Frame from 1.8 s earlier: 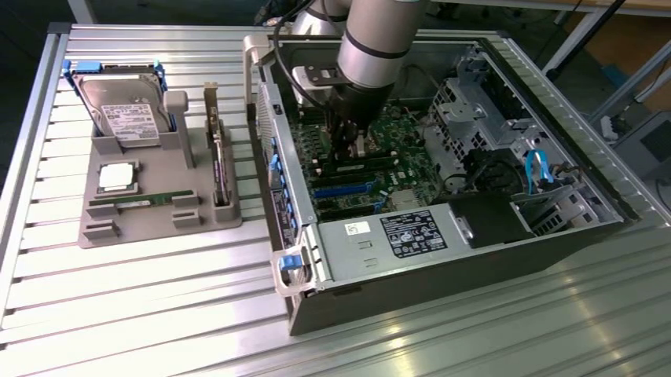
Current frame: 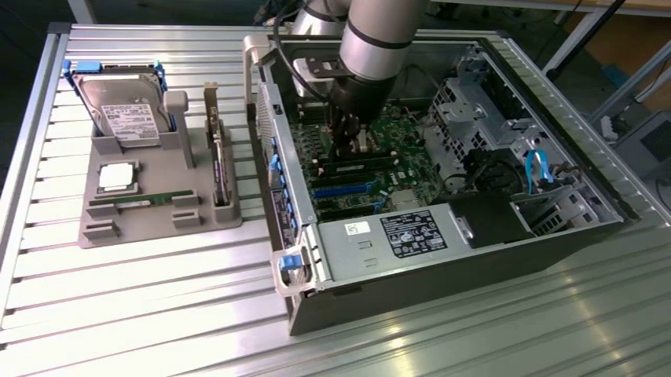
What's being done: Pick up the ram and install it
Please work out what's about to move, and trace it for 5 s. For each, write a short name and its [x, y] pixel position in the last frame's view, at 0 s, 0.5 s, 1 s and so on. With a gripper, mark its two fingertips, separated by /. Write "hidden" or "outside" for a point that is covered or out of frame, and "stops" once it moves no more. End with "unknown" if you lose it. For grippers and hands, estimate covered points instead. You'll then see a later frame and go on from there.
black two-finger gripper: [333, 155]/[335, 158] [336, 150]/[338, 154] [338, 144]/[340, 148] [341, 137]/[343, 140] [342, 129]/[345, 132] [344, 121]/[346, 125] [347, 113]/[349, 116] [349, 107]/[351, 110] [350, 105]/[352, 108] stops

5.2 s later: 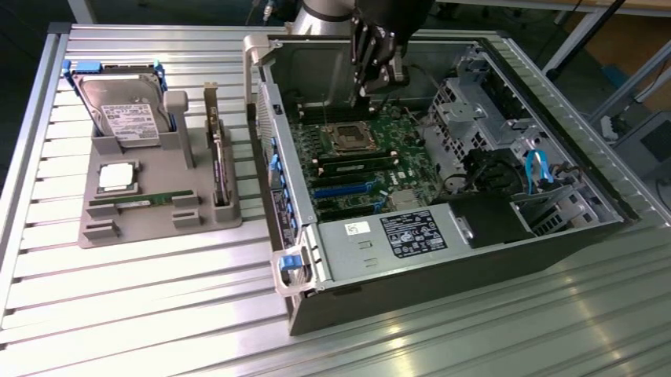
black two-finger gripper: [356, 105]/[359, 108] [368, 104]/[370, 107] [379, 103]/[381, 106] [388, 102]/[390, 105] stops

